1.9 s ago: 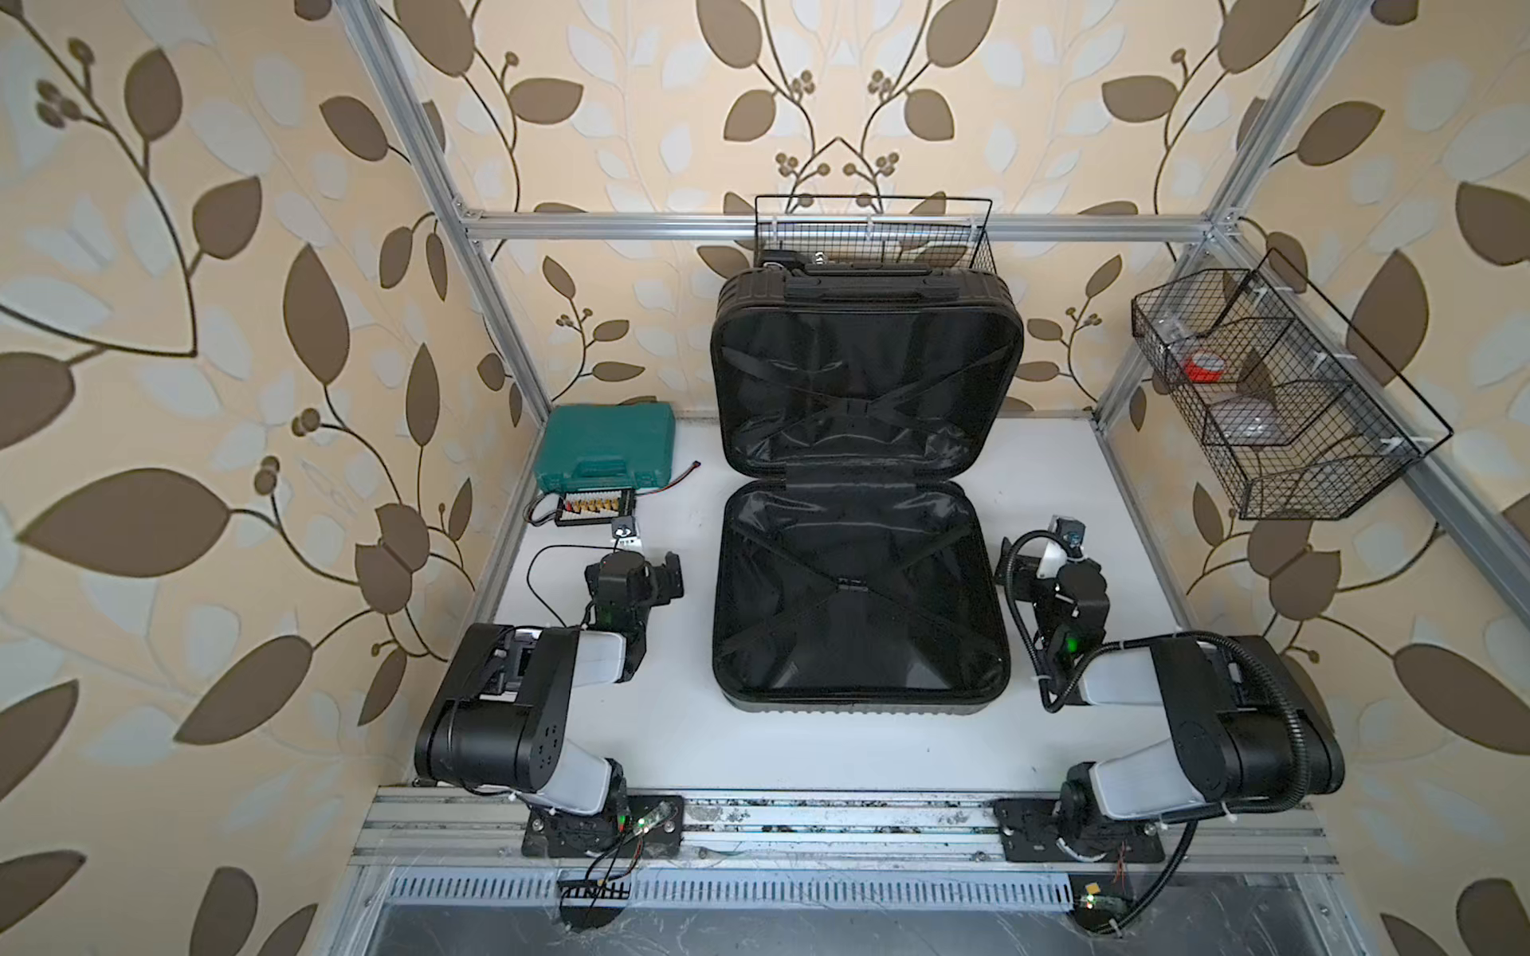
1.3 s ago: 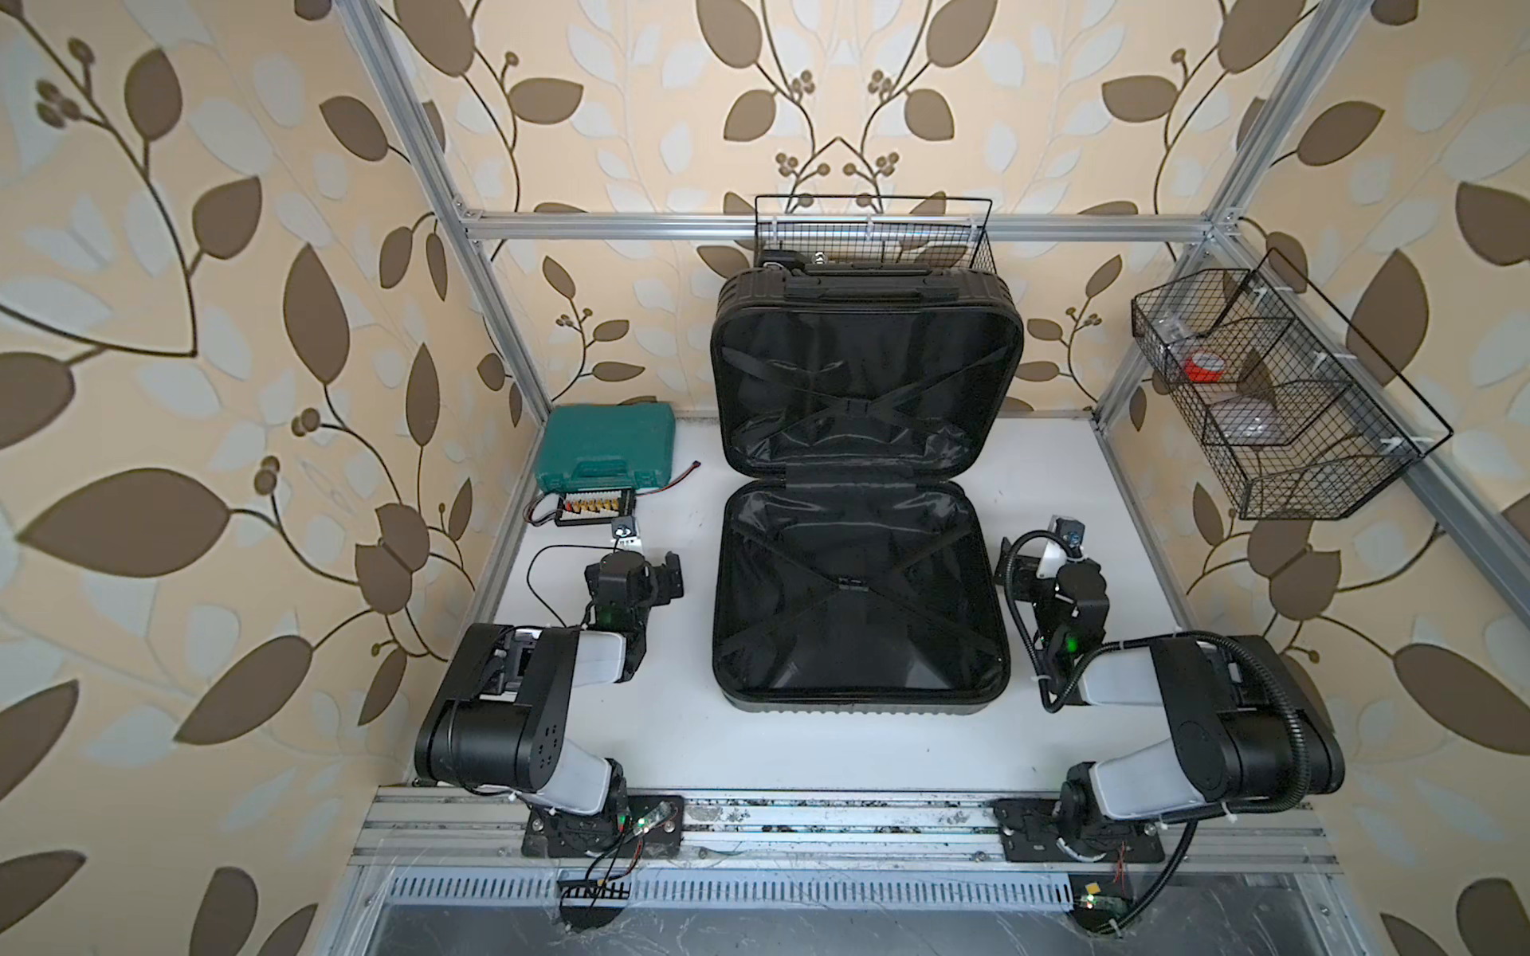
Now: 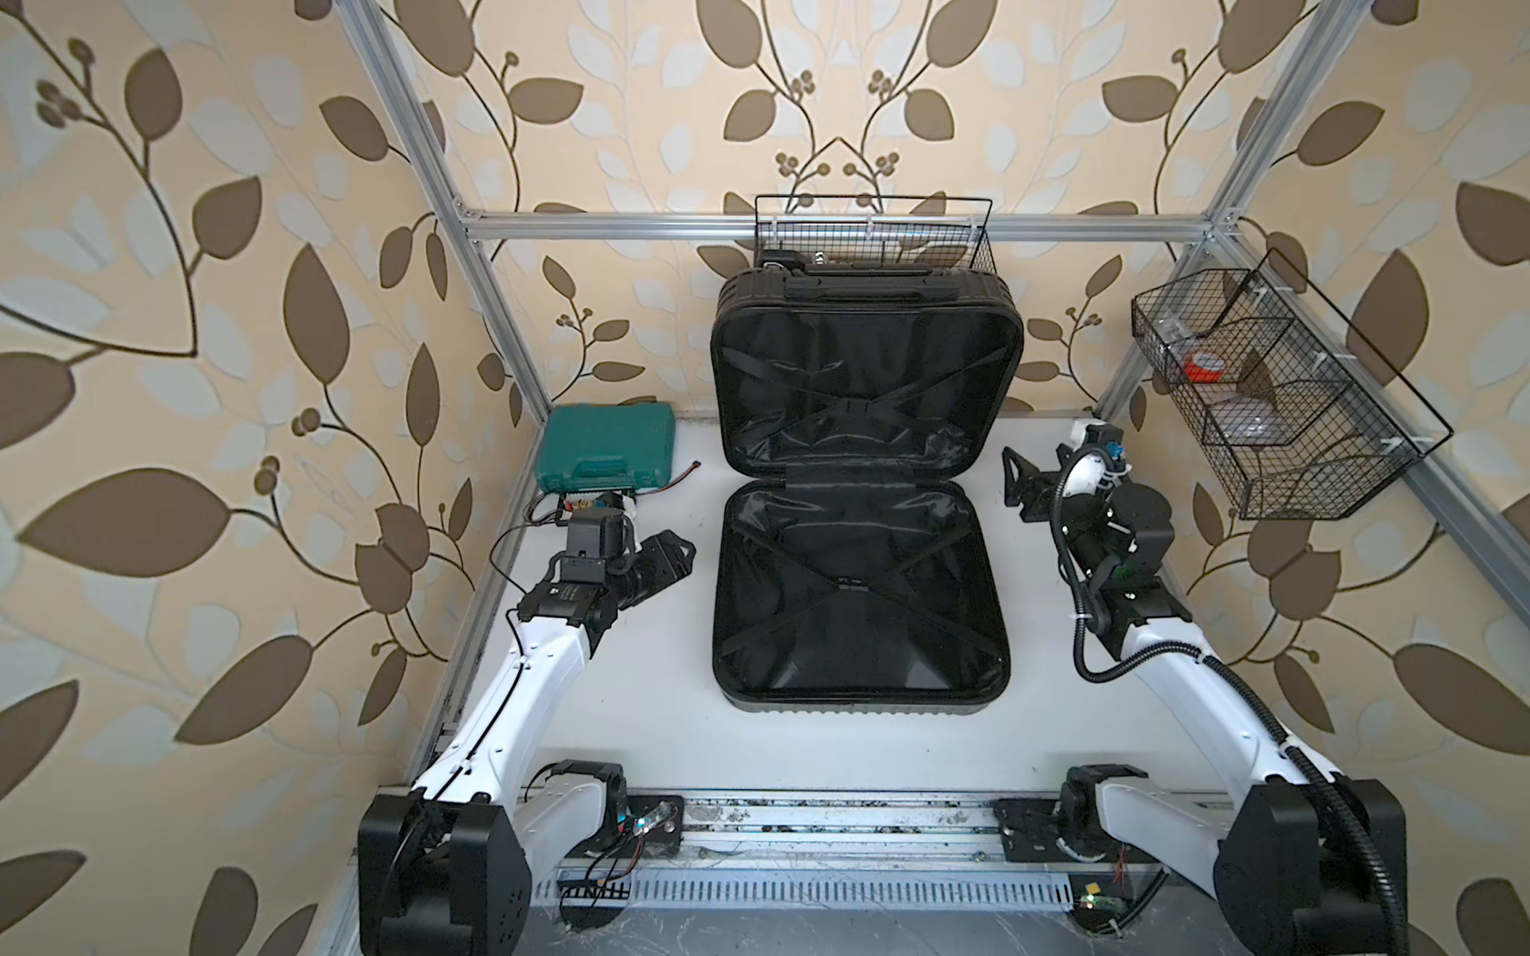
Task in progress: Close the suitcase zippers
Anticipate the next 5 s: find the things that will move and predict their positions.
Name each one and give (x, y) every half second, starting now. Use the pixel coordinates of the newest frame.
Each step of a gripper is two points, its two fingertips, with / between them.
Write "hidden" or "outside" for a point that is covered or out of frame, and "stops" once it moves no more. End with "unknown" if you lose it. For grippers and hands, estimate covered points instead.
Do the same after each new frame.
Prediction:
black hard-shell suitcase: (863, 485) (863, 485) (863, 485) (863, 485) (863, 485) (863, 485) (863, 488) (863, 497) (862, 519) (861, 540) (858, 554)
robot's left gripper: (658, 567)/(690, 548) (699, 598)/(714, 587) (709, 597)/(713, 593) (713, 586)/(714, 586) (701, 582)/(714, 572) (715, 599)/(734, 587) (724, 594)/(725, 594) (720, 578)/(720, 577) (715, 556)/(716, 556) (711, 533)/(712, 532) (653, 523)/(703, 504)
robot's right gripper: (1007, 450)/(1056, 448) (991, 396)/(1028, 391) (999, 381)/(1021, 378) (1001, 386)/(1007, 385) (1006, 395)/(1011, 394) (1001, 384)/(1023, 380) (998, 372)/(1002, 371) (1015, 405)/(1018, 405) (995, 507)/(1020, 500) (1028, 564)/(1064, 566) (1013, 570)/(1050, 579)

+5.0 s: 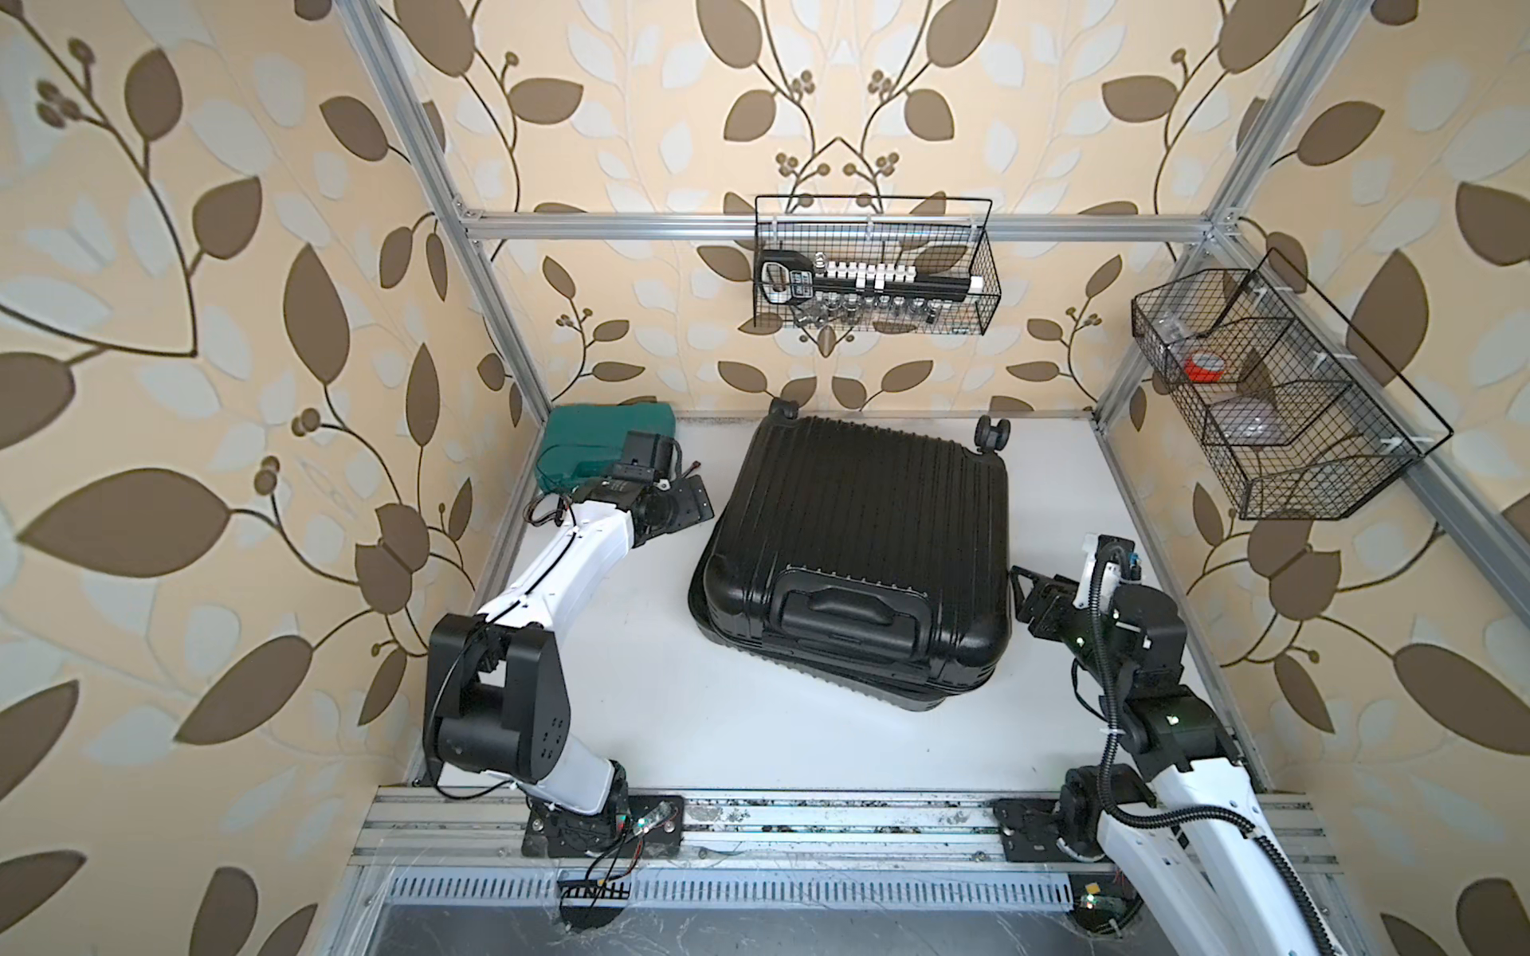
black hard-shell suitcase: (858, 554) (849, 550) (826, 540) (802, 531) (806, 531) (827, 523) (858, 528) (841, 526) (816, 516) (805, 510) (803, 509)
robot's left gripper: (653, 523)/(703, 504) (656, 529)/(707, 501) (669, 588)/(721, 548) (682, 603)/(723, 569) (702, 589)/(722, 572) (710, 562)/(730, 550) (734, 507)/(753, 505) (730, 462)/(746, 465) (709, 447)/(724, 451) stops
robot's right gripper: (1013, 570)/(1050, 579) (995, 568)/(1029, 574) (914, 579)/(948, 573) (902, 578)/(937, 569) (950, 531)/(995, 524) (982, 522)/(1031, 518) (1008, 509)/(1056, 508) (1027, 510)/(1076, 515) (989, 574)/(1021, 579) (930, 631)/(948, 622) (909, 633)/(923, 623)

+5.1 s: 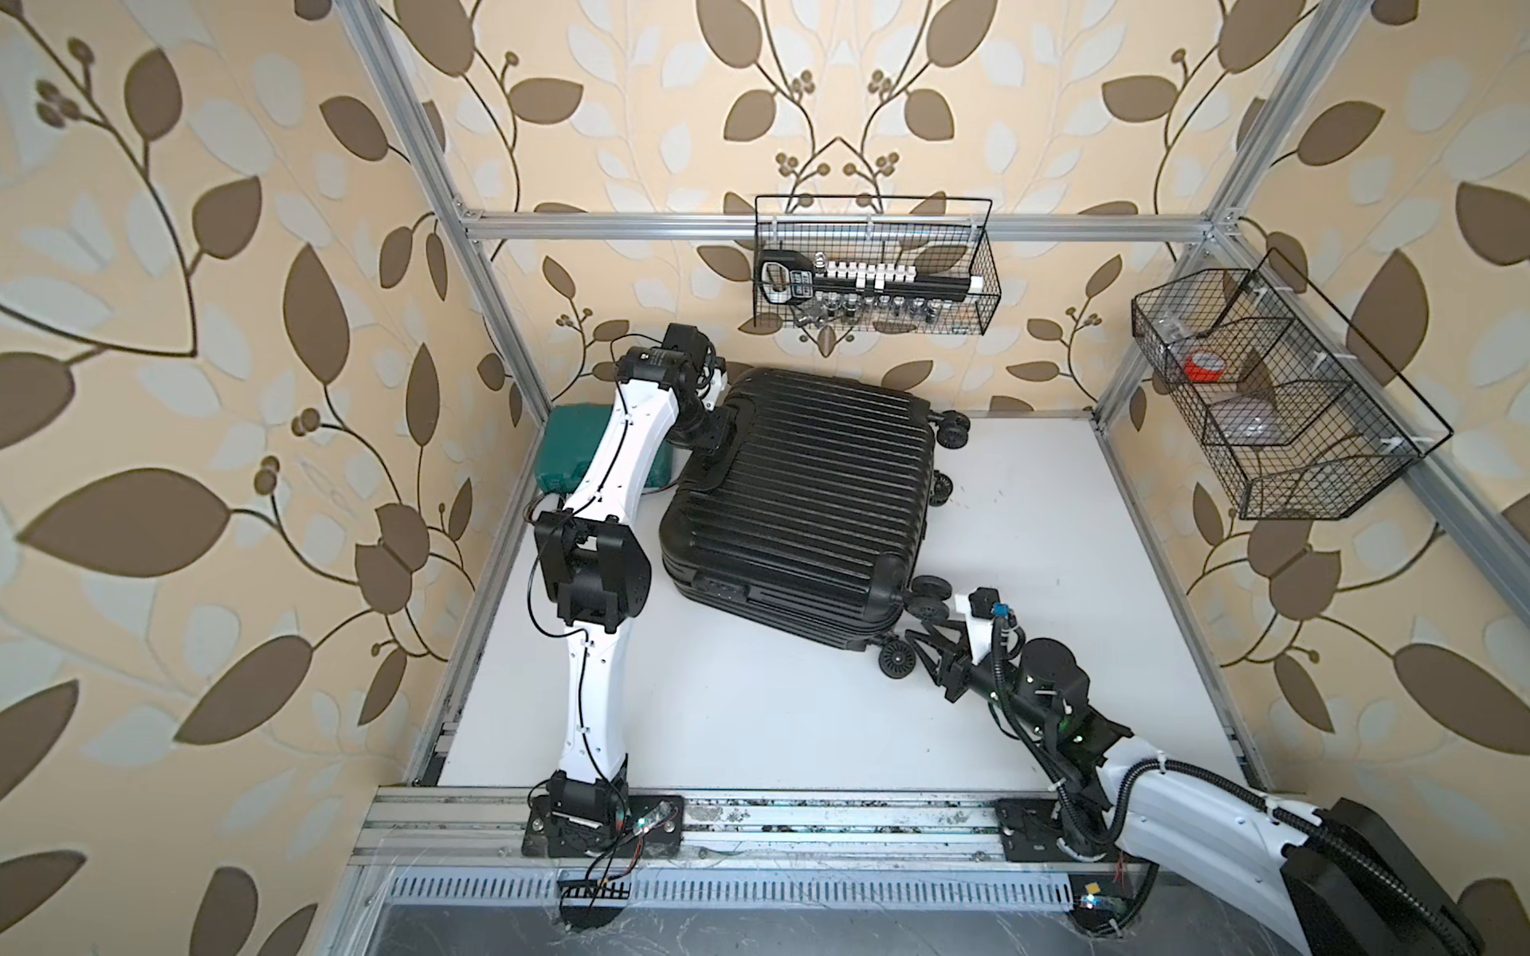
robot's right gripper: (907, 633)/(921, 623) (897, 641)/(910, 631) (889, 634)/(898, 627) (890, 628)/(895, 624) (914, 614)/(927, 607) (894, 621)/(901, 616) (885, 622)/(892, 617) (881, 630)/(892, 621) (887, 624)/(897, 616) (880, 627)/(888, 621) (881, 621)/(881, 620)

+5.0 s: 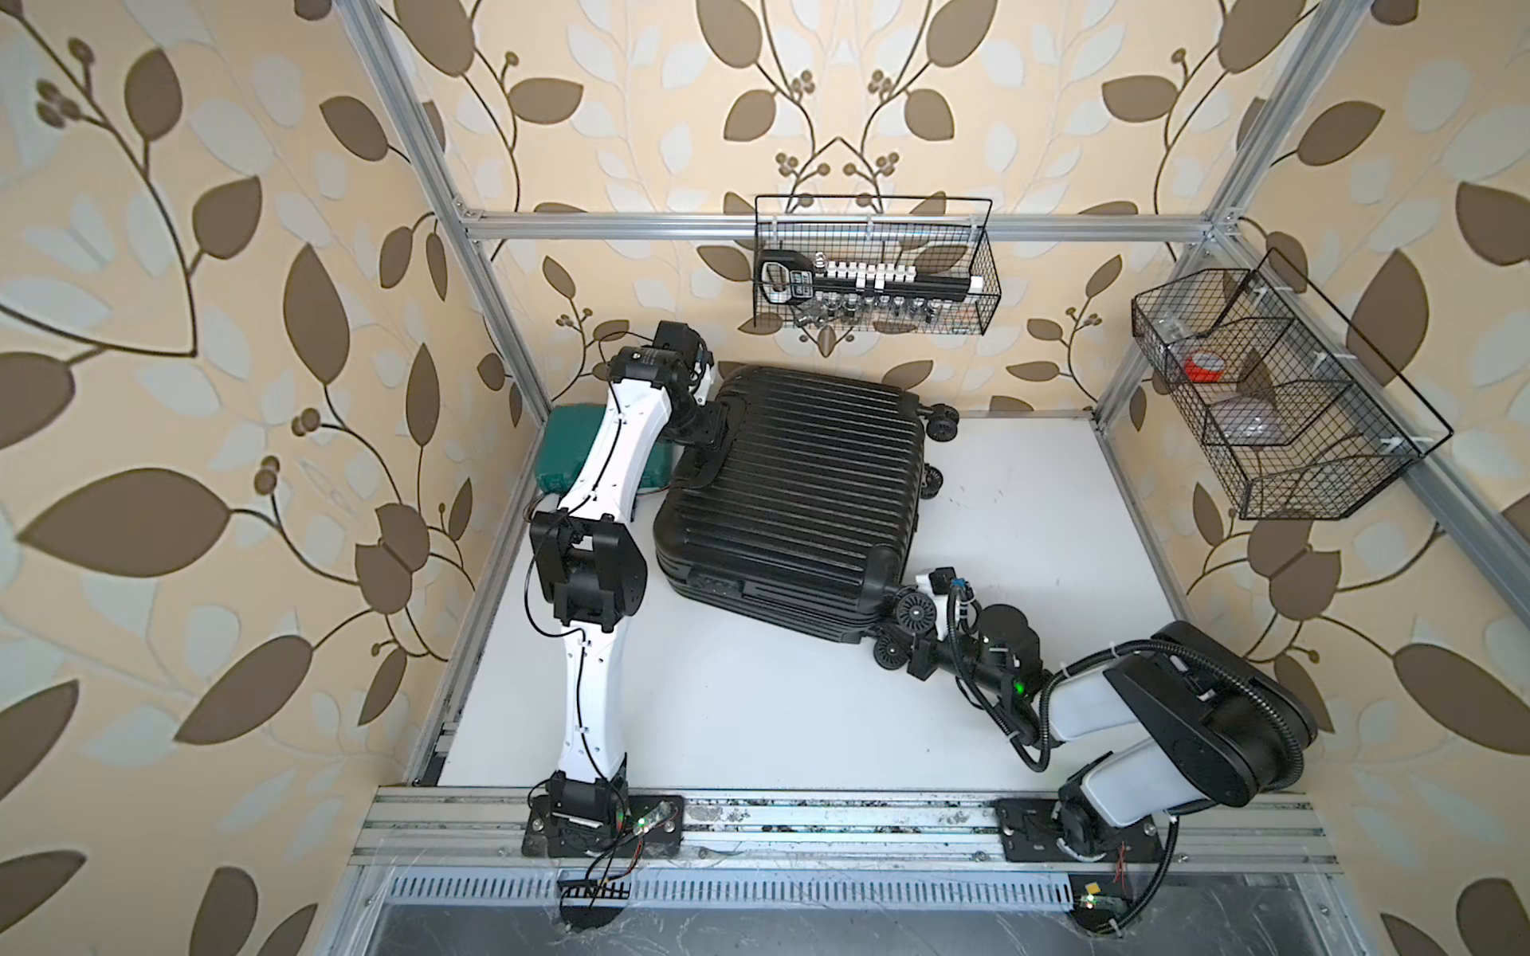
black hard-shell suitcase: (796, 504) (796, 504) (796, 504) (806, 492) (818, 464) stops
robot's left gripper: (684, 438)/(718, 443) (744, 462)/(789, 500) (812, 526)/(819, 594) (832, 514)/(841, 573) (846, 482)/(866, 526) (827, 466)/(862, 514) (675, 398)/(720, 397) (703, 431)/(735, 425) stops
robot's right gripper: (881, 621)/(881, 620) (882, 624)/(883, 623) (883, 628)/(884, 628) (888, 625)/(888, 625) (879, 641)/(879, 641) (896, 627)/(902, 626) (908, 617)/(921, 613) (907, 592)/(920, 586) (904, 580)/(916, 575) (900, 569)/(910, 565) (906, 560)/(911, 558)

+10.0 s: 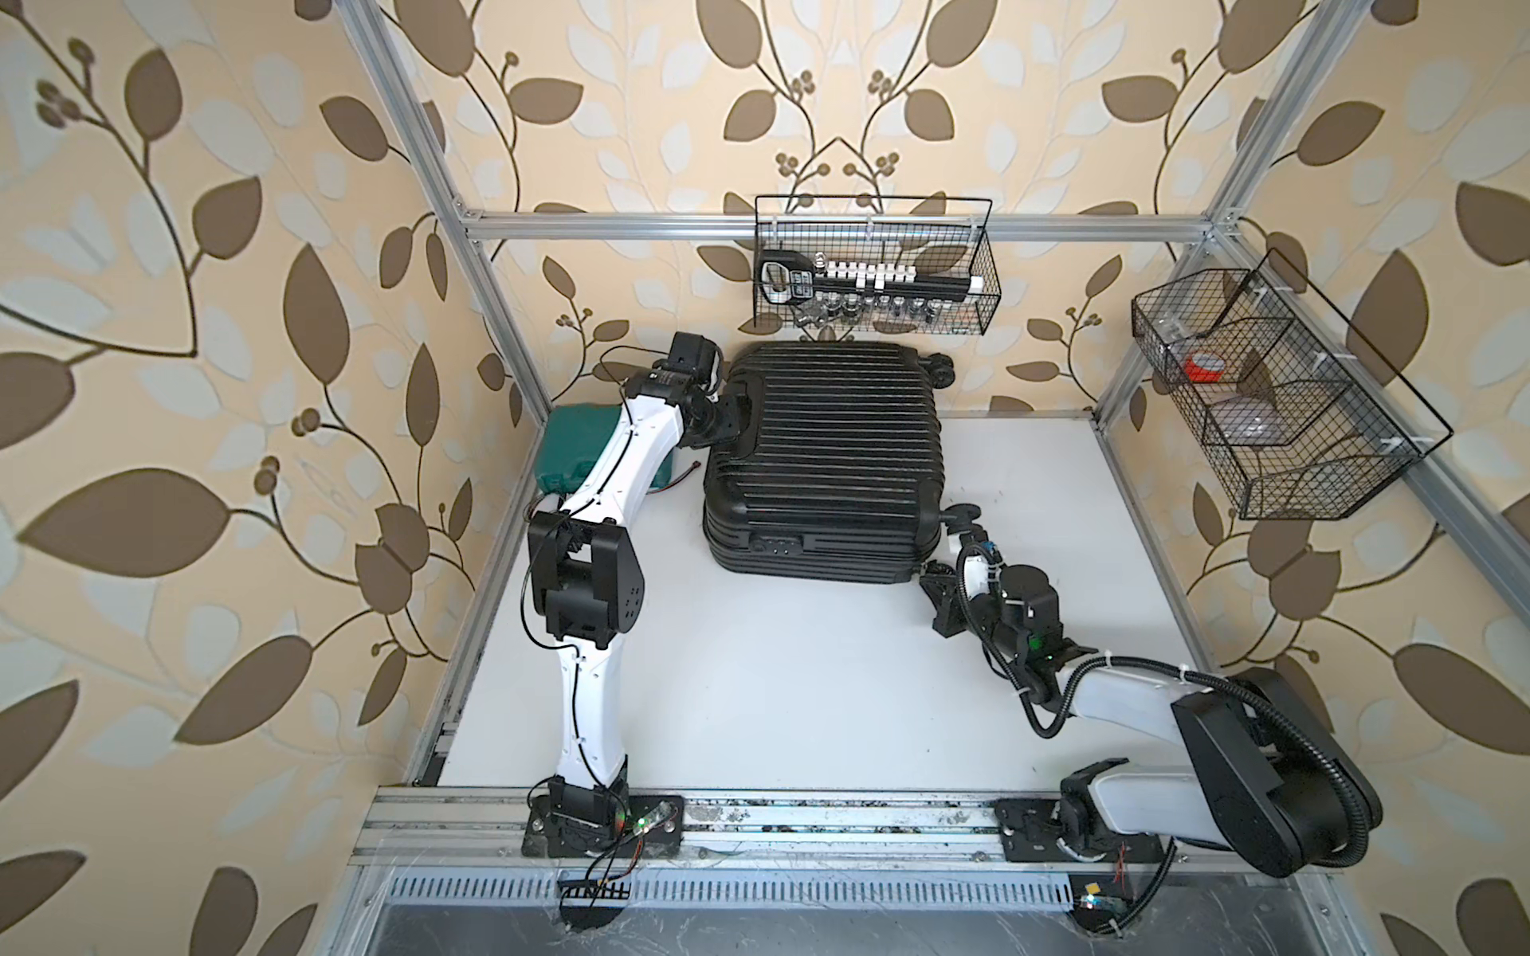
black hard-shell suitcase: (827, 464) (830, 466) (837, 470) (844, 473) (846, 471) (846, 471) (846, 471) (846, 468) (846, 466) (850, 469) (860, 478)
robot's left gripper: (720, 435)/(737, 432) (720, 440)/(736, 435) (727, 459)/(743, 452) (730, 468)/(746, 460) (734, 470)/(750, 462) (734, 471)/(750, 462) stops
robot's right gripper: (920, 579)/(921, 579) (919, 585)/(920, 585) (901, 591)/(902, 591) (889, 585)/(889, 584) (883, 573)/(893, 569) (906, 573)/(929, 565) (907, 578)/(931, 571) (902, 571)/(922, 564) (908, 568)/(910, 568) (904, 572)/(905, 572) (879, 599)/(879, 599)

